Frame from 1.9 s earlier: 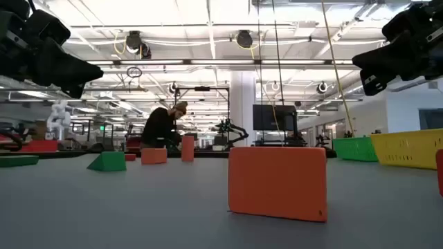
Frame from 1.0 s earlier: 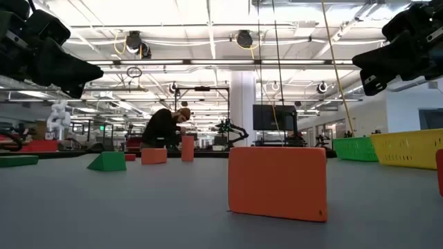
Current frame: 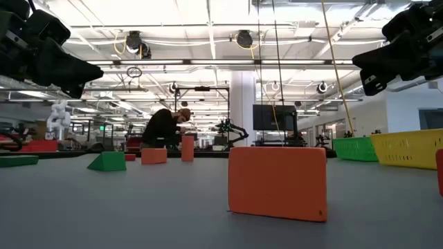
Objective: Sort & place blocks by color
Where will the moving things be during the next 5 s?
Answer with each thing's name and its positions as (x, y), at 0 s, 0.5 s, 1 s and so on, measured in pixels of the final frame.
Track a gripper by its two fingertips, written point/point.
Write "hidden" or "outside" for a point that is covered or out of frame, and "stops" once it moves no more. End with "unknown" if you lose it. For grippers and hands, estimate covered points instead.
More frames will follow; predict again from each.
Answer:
robot's left gripper: (101, 73)/(98, 70) (101, 73)/(98, 70) (101, 73)/(98, 70) (102, 70)/(99, 67) (105, 36)/(101, 31) (110, 72)/(109, 63) (136, 88)/(139, 78) (134, 133)/(108, 139) (124, 145)/(91, 153) (130, 162)/(93, 176) (118, 166)/(102, 171)
robot's right gripper: (358, 71)/(358, 71) (358, 71)/(358, 71) (358, 69)/(358, 69) (356, 47)/(356, 47) (357, 19)/(357, 19) (347, 38)/(347, 38) (343, 38)/(338, 47) (344, 39)/(337, 52) (344, 40)/(336, 53) (342, 48)/(334, 60) (341, 48)/(334, 60)

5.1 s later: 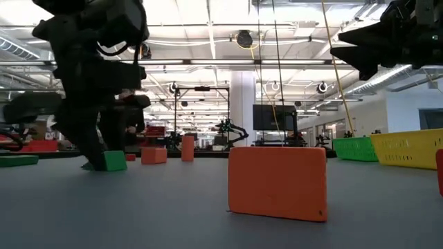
green triangular block: (107, 161) (200, 90) (239, 22) (239, 42) (243, 57) (237, 62) (237, 64) (236, 66) (238, 76) (289, 81) (347, 94)
robot's left gripper: (123, 160)/(108, 165) (217, 81)/(214, 81) (249, 10)/(252, 2) (239, 42)/(244, 40) (245, 55)/(248, 62) (241, 56)/(243, 66) (241, 55)/(243, 67) (239, 55)/(242, 67) (227, 55)/(230, 70) (206, 43)/(214, 59) (231, 57)/(240, 59)
robot's right gripper: (341, 46)/(334, 58) (338, 29)/(332, 41) (332, 12)/(326, 25) (295, 27)/(293, 39) (276, 36)/(280, 60) (252, 43)/(260, 67) (231, 55)/(243, 76) (234, 62)/(237, 68) (240, 70)/(244, 74) (294, 73)/(296, 76) (349, 85)/(350, 88)

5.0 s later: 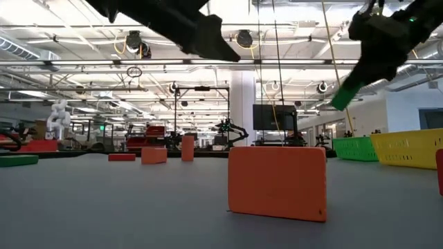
green triangular block: (347, 94) (383, 110) (407, 123) hidden hidden hidden hidden hidden hidden hidden hidden
red rectangular block: hidden hidden hidden hidden hidden hidden hidden hidden hidden (286, 124) (332, 102)
robot's left gripper: (231, 57)/(240, 59) (225, 82)/(232, 83) (221, 89)/(227, 90) (221, 88)/(227, 90) (239, 66)/(239, 62) (250, 88)/(246, 86) (242, 96)/(243, 99) (224, 100)/(226, 101) (223, 96)/(226, 96) stops
robot's right gripper: (349, 85)/(350, 88) (386, 102)/(387, 104) (412, 107)/(412, 111) (395, 94)/(396, 108) (324, 76)/(322, 100) (305, 77)/(304, 96) (289, 111)/(289, 121) (273, 148)/(283, 152) (280, 157)/(285, 157) (289, 112)/(291, 111) (339, 98)/(345, 95)

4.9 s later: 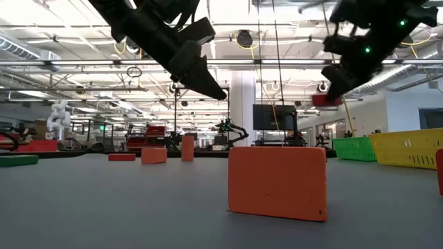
red rectangular block: (327, 100) (352, 108) (355, 116) (356, 120) (353, 111) hidden hidden hidden hidden hidden hidden
robot's right gripper: (330, 97)/(335, 94) (351, 103)/(358, 100) (361, 117)/(368, 113) (351, 120)/(356, 118) (389, 86)/(381, 96) outside outside outside outside outside (346, 43)/(342, 60)

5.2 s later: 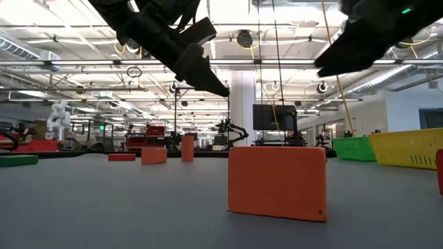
green rounded block: hidden hidden hidden hidden hidden (369, 120) (394, 127) hidden hidden hidden hidden
robot's left gripper: (225, 93)/(228, 94) (225, 93)/(228, 94) (225, 93)/(228, 94) (225, 93)/(228, 94) (223, 96)/(225, 98) (223, 96)/(225, 97) (213, 105)/(217, 107) (188, 119)/(196, 122) (188, 118)/(196, 121) (189, 128)/(195, 131) (181, 134)/(188, 136)
robot's right gripper: (312, 66)/(318, 75) (305, 126)/(315, 126) (312, 150)/(320, 147) (313, 157)/(317, 154) (329, 138)/(330, 138) (373, 114)/(375, 117) (386, 117)/(393, 123) (373, 103)/(383, 120) (327, 45)/(323, 76) (309, 29)/(300, 60) (305, 44)/(302, 70)

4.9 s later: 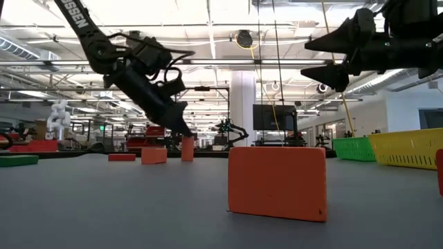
orange cylinder block: (188, 149) (186, 149) (187, 149) (187, 149) (194, 139) (228, 94) (251, 79) (261, 77) (260, 76) (261, 77) (263, 84)
robot's left gripper: (185, 132)/(191, 134) (184, 132)/(190, 134) (187, 135)/(194, 136) (190, 139)/(198, 140) (195, 137)/(199, 137) (228, 89)/(230, 84) (255, 74)/(258, 68) (260, 69)/(263, 64) (260, 68)/(263, 63) (260, 67)/(264, 60) (241, 65)/(249, 52)
robot's right gripper: (305, 45)/(302, 70) (305, 44)/(302, 70) (305, 44)/(302, 70) (305, 45)/(302, 71) (301, 57)/(303, 80) (291, 59)/(291, 82) (270, 71)/(272, 89) (257, 67)/(259, 86) (257, 70)/(258, 83) (258, 77)/(259, 82) (271, 95)/(276, 97)

